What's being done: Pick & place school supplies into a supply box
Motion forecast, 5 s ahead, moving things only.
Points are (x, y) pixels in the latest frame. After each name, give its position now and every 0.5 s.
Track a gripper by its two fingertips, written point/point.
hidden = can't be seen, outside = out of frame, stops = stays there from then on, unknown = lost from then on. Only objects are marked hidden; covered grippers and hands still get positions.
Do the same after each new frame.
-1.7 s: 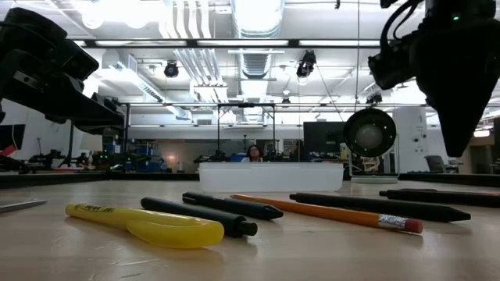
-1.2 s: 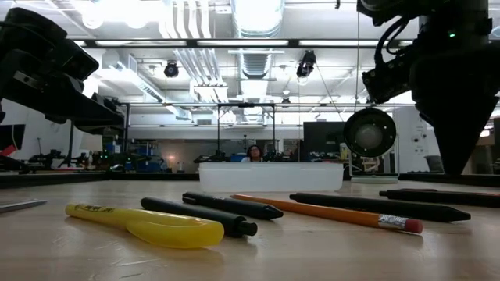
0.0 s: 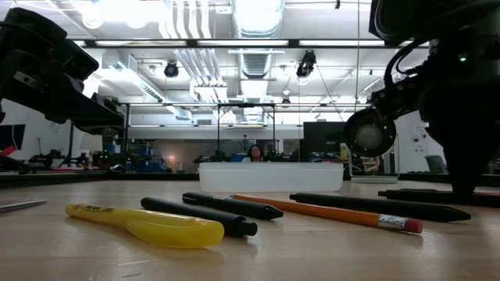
red pen: (458, 193) (461, 193) (464, 192) (466, 192) (434, 170) (395, 147) (332, 114) (285, 104) (270, 127) (270, 143) (270, 143)
robot's right gripper: (461, 199)/(461, 197) (477, 209)/(476, 208) (478, 208)/(478, 208) (473, 199)/(473, 198) (436, 177)/(436, 177) (384, 144)/(384, 144) (310, 91)/(310, 91) (279, 113)/(279, 113) (265, 129)/(265, 129) (267, 144)/(267, 144) (267, 144)/(267, 143)

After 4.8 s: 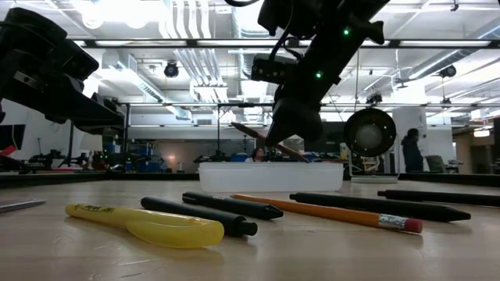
robot's right gripper: (267, 144)/(267, 143) (267, 145)/(267, 143) (266, 143)/(267, 140) (271, 125)/(273, 124) (280, 114)/(284, 116) (306, 101)/(309, 103) (406, 120)/(407, 122) (432, 144)/(433, 144) (435, 172)/(437, 170) (450, 211)/(452, 208) (444, 213)/(446, 210)

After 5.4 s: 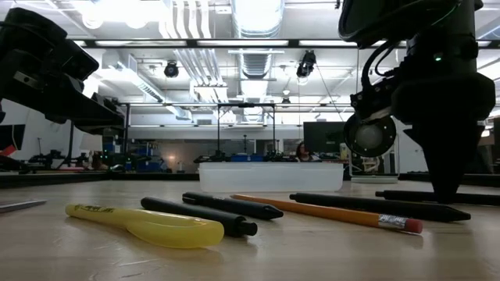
black pen: (444, 198) (405, 172) (350, 140) (285, 121) (260, 138) (260, 148) (264, 152) hidden hidden hidden hidden
robot's right gripper: (445, 212)/(445, 212) (420, 197)/(420, 197) (321, 130)/(321, 130) (266, 111)/(266, 111) (254, 139)/(254, 139) (259, 152)/(259, 152) (265, 157)/(265, 156) (264, 157)/(264, 156) (266, 158)/(266, 155) (276, 144)/(279, 143) (271, 129)/(277, 134)

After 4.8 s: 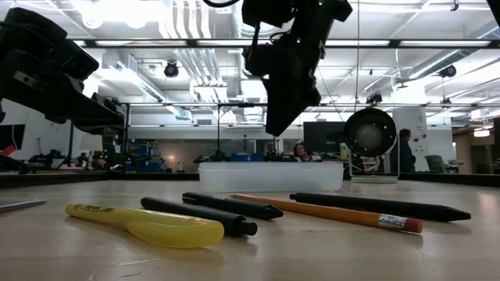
robot's right gripper: (269, 134)/(274, 135) (284, 130)/(292, 135) (308, 129)/(316, 133) (323, 151)/(332, 153) (326, 154)/(335, 156) (325, 171)/(333, 172) (316, 168)/(322, 169) (318, 170)/(324, 171) (323, 172)/(329, 173) (331, 174)/(337, 175) (332, 194)/(338, 194)

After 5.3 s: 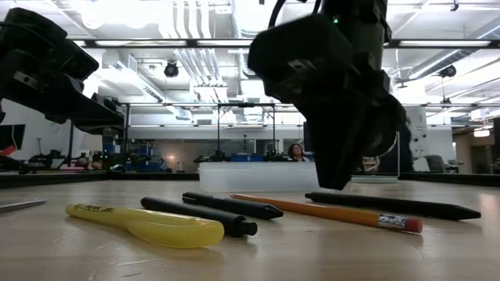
black pen: (393, 205) (393, 205) (393, 205) (392, 205) (392, 205) (390, 204) (355, 186) (276, 130) (261, 126) (262, 132) (271, 151)
robot's right gripper: (328, 187)/(335, 188) (318, 165)/(324, 166) (338, 181)/(344, 180) (352, 202)/(357, 200) (356, 208)/(361, 207) (358, 207)/(358, 207) (328, 185)/(329, 185) (262, 127)/(262, 127) (250, 124)/(250, 123) (261, 138)/(261, 138) (268, 155)/(268, 155)

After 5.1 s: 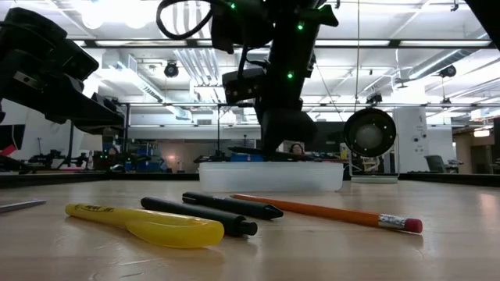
robot's right gripper: (265, 154)/(265, 154) (258, 155)/(258, 154) (259, 155)/(258, 152) (256, 151)/(256, 149) (239, 122)/(241, 121) (243, 118)/(246, 118) (249, 114)/(254, 115) (259, 110)/(265, 113) (259, 124)/(265, 127) (271, 121)/(278, 124) (336, 121)/(342, 124)

